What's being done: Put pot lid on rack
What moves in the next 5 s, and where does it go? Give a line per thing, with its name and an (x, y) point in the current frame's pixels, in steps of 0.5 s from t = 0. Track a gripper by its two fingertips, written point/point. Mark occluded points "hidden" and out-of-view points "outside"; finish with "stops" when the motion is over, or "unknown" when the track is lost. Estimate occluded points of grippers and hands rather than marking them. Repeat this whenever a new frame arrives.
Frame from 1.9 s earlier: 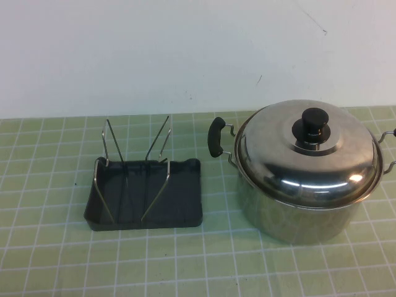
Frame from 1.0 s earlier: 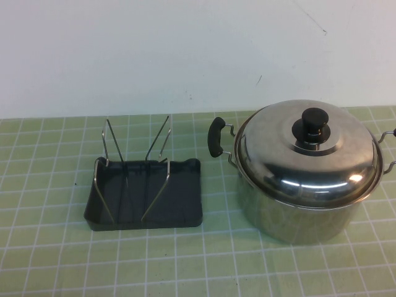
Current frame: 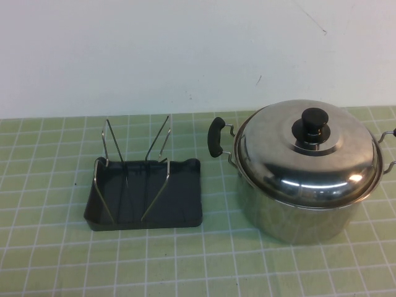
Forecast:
steel pot lid with black knob: (309, 152) (309, 152) (309, 152) (309, 152) (309, 152) (305, 144) (315, 110) (321, 113) (318, 125) (317, 107) (321, 88)
robot's left gripper: outside outside outside outside outside outside outside outside (29, 249)/(29, 249) (135, 162)/(147, 153) (238, 90)/(253, 71)
robot's right gripper: outside outside outside (313, 112)/(345, 98) (292, 117)/(320, 106) (294, 113)/(313, 106) (317, 36)/(340, 21) (309, 67)/(330, 44) (312, 64)/(333, 45) (319, 38)/(340, 22) (332, 18)/(354, 4)

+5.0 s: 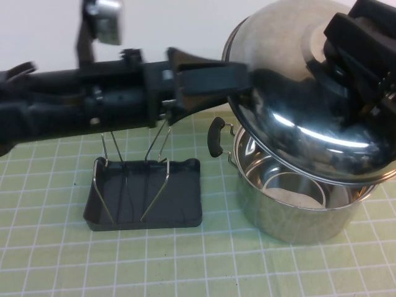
steel pot lid with black knob: (321, 88) (294, 74) (267, 60) (193, 74) (155, 100) (159, 118) (152, 134) (139, 149) stops
robot's left gripper: (238, 90)/(253, 71) (313, 54)/(321, 47) (309, 60)/(315, 59) (192, 62)/(200, 66) (181, 114)/(188, 115) (186, 133)/(193, 134) (175, 132)/(197, 139) (93, 149)/(94, 150) outside outside outside
robot's right gripper: (332, 18)/(354, 4) (331, 30)/(352, 17) (318, 44)/(348, 28) (331, 30)/(364, 17) (331, 36)/(365, 21) (330, 47)/(364, 33) (330, 56)/(364, 42) (393, 61)/outside outside outside outside

